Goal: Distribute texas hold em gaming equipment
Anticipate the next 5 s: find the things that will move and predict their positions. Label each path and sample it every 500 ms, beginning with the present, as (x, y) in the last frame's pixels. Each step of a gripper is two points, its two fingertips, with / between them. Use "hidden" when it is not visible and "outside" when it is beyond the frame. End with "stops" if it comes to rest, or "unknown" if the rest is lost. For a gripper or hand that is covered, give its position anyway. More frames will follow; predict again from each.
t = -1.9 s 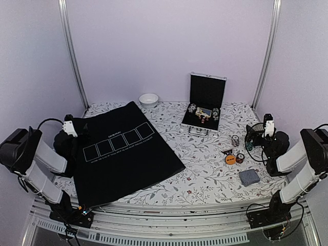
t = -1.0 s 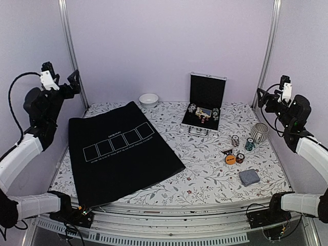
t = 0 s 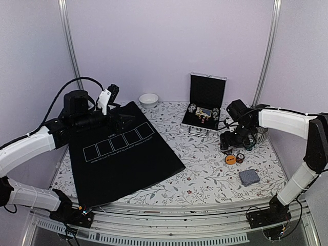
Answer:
orange big blind button: (230, 159) (230, 159) (230, 159) (229, 160) (218, 166) (211, 172) (213, 172) stops
robot's right gripper: (222, 148)/(236, 146) (218, 156)/(233, 152) (221, 154)/(235, 149) (220, 158)/(234, 155) (212, 163)/(224, 160) (203, 175)/(216, 169) (208, 176)/(220, 170) (207, 172)/(220, 168) (204, 174)/(219, 168) (205, 175)/(218, 170) (207, 173)/(217, 169)

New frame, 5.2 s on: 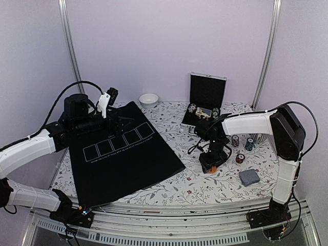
orange big blind button: (211, 169) (203, 159) (201, 156) (201, 156) (200, 159) (201, 162) (209, 170) stops
clear round dealer button: hidden hidden hidden hidden hidden hidden hidden hidden (160, 127) (114, 133) (117, 153)
robot's left gripper: (121, 112)/(134, 121) (156, 139)/(163, 136) (181, 149)/(187, 145) (184, 158)/(191, 153) (189, 157)/(194, 152) (192, 157)/(194, 155) (193, 157)/(193, 156) (191, 155)/(192, 154) (159, 112)/(159, 112) (109, 131)/(109, 130) (116, 153)/(117, 153)
robot's right gripper: (205, 172)/(215, 167) (197, 163)/(205, 159) (194, 159)/(202, 154) (194, 158)/(202, 152) (192, 161)/(200, 155) (192, 163)/(199, 158) (192, 164)/(200, 159) (191, 164)/(203, 154) (189, 137)/(203, 128) (189, 139)/(204, 131) (191, 145)/(206, 136)

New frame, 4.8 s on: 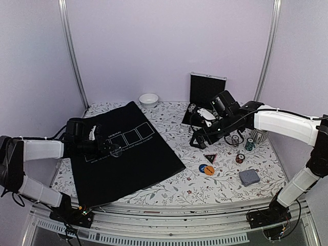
orange big blind button: (209, 170) (209, 170) (209, 170) (209, 170) (209, 170) (209, 171) (215, 175) stops
clear round dealer button: (116, 150) (119, 160) stops
robot's left gripper: (114, 148)/(115, 147) (118, 158)/(119, 157) (115, 158)/(121, 154) (111, 149)/(120, 146) (112, 135)/(121, 133) (113, 137)/(122, 135) stops
robot's right gripper: (191, 144)/(205, 136) (194, 149)/(208, 140) (194, 148)/(209, 140) (202, 151)/(218, 143) (200, 167)/(212, 161) (202, 169)/(210, 164) (207, 173)/(214, 168) (203, 170)/(215, 163) (200, 173)/(211, 165) (200, 175)/(210, 167) (201, 173)/(208, 168)

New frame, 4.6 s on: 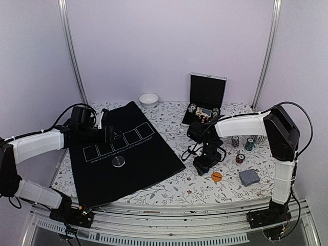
blue small blind button: (204, 169) (201, 166) (198, 163) (194, 160) (193, 159) (194, 158) (193, 154) (190, 146) (182, 141) (165, 142) hidden
robot's left gripper: (113, 138)/(123, 136) (113, 138)/(123, 136) (113, 138)/(123, 136) (113, 138)/(123, 136) (113, 139)/(123, 137) (113, 139)/(123, 137) (113, 139)/(123, 137) (113, 139)/(123, 137) (124, 134)/(131, 135) (135, 128)/(141, 126) (146, 140)/(150, 136)
robot's right gripper: (200, 175)/(210, 167) (201, 173)/(208, 168) (202, 171)/(208, 166) (192, 160)/(202, 152) (190, 163)/(201, 154) (191, 161)/(199, 155) (192, 160)/(199, 155) (193, 155)/(199, 150) (177, 138)/(184, 134) (162, 141)/(168, 135) (156, 145)/(162, 136)

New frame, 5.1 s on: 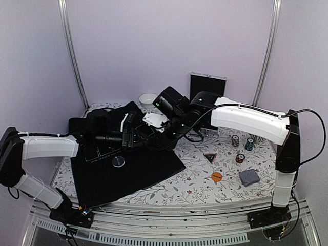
blue small blind button: hidden hidden hidden (128, 128) (80, 147) (76, 152) (77, 155) stops
robot's left gripper: (148, 143)/(151, 140) (152, 146)/(155, 143) (156, 145)/(156, 145) (127, 129)/(127, 129) (75, 148)/(75, 148) (74, 151)/(74, 151) (76, 158)/(78, 154) (70, 160)/(77, 146) (69, 133)/(81, 122) (97, 128)/(112, 123) (101, 130)/(116, 126)
robot's right gripper: (156, 146)/(161, 136) (155, 149)/(159, 140) (156, 149)/(160, 140) (158, 152)/(169, 132) (171, 146)/(184, 128) (174, 146)/(187, 128) (174, 145)/(188, 127) (176, 141)/(191, 124) (204, 151)/(223, 143) (208, 179)/(225, 175) (213, 182)/(226, 178)

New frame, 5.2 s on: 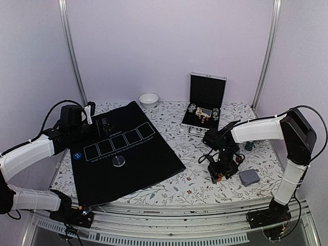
orange big blind button: (217, 177) (217, 177) (217, 177) (211, 180) (205, 184) (204, 185) (204, 185) (204, 184) (185, 182) (116, 186) (95, 188)
robot's left gripper: (101, 130)/(116, 126) (101, 130)/(116, 126) (101, 130)/(116, 126) (101, 130)/(116, 126) (102, 130)/(117, 126) (103, 130)/(118, 127) (103, 130)/(118, 127) (104, 130)/(118, 127) (104, 131)/(119, 127) (139, 146)/(150, 144) (114, 135)/(130, 133)
robot's right gripper: (214, 182)/(226, 178) (211, 179)/(223, 175) (212, 178)/(222, 175) (211, 177)/(220, 174) (199, 173)/(209, 168) (199, 189)/(213, 181) (200, 190)/(210, 183) (201, 189)/(210, 183) (201, 184)/(208, 179) (189, 167)/(196, 163) (187, 167)/(195, 161)

